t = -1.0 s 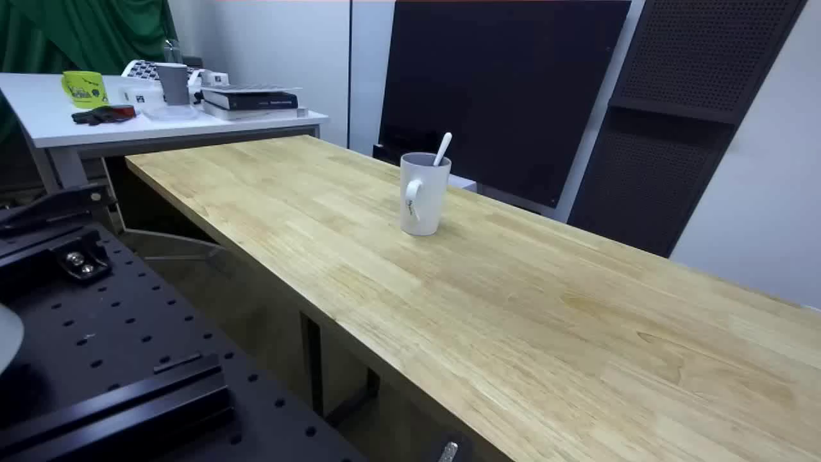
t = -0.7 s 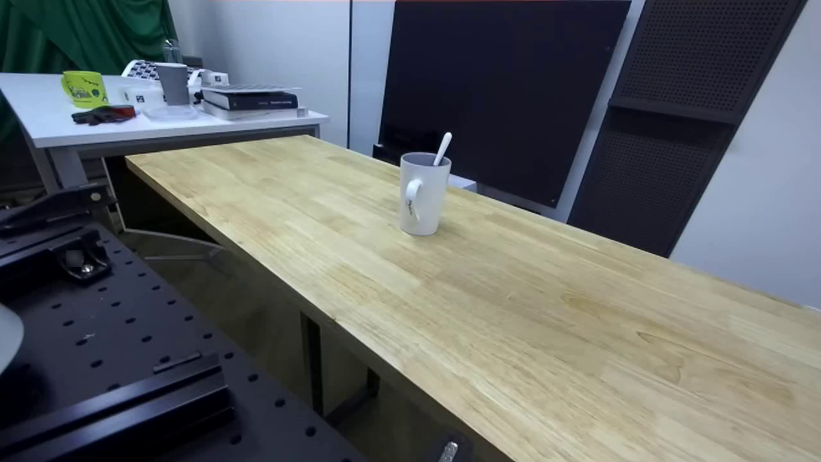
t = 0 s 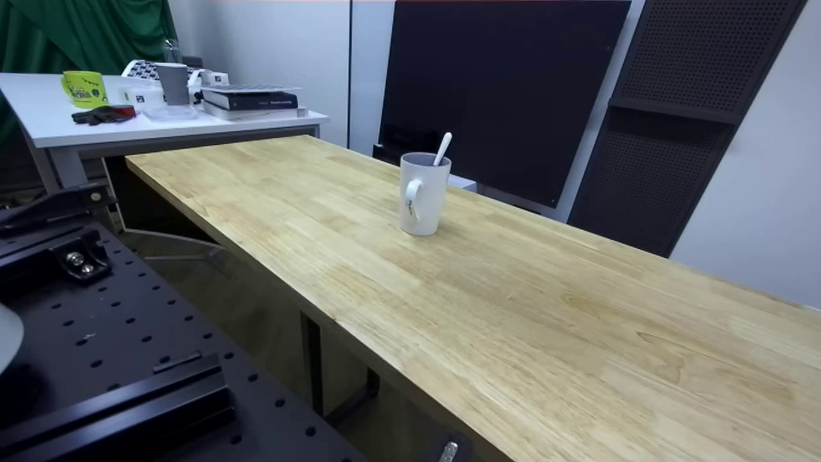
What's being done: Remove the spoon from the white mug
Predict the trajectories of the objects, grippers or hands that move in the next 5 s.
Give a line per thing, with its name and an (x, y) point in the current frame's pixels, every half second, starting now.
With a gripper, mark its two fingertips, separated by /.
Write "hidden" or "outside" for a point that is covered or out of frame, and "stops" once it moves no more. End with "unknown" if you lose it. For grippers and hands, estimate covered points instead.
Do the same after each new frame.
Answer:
black two-finger robot gripper: outside outside (444, 19)/(522, 47) (435, 62)/(499, 93) (423, 94)/(478, 123) (415, 113)/(466, 141) (415, 120)/(466, 147) (416, 125)/(465, 151) (424, 130)/(463, 150) (437, 136)/(454, 145) (446, 128)/(453, 132)

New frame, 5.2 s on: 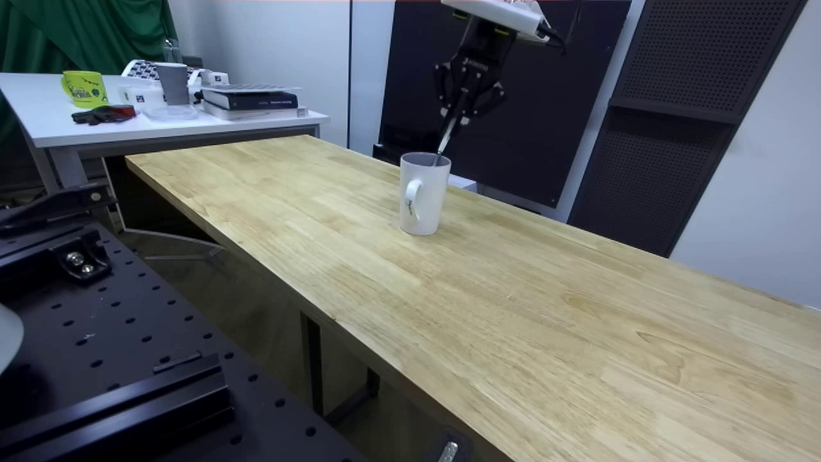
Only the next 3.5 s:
metal spoon with white handle: (436, 166) (455, 124) (493, 73) (549, 98) (526, 189) (473, 241) (447, 276) (444, 294)
black two-finger robot gripper: (448, 122)/(455, 126) (468, 78)/(476, 82) (504, 22)/(514, 26) (565, 42)/(575, 46) (553, 140)/(563, 146) (507, 196)/(518, 205) (479, 215)/(500, 232) (472, 217)/(502, 240)

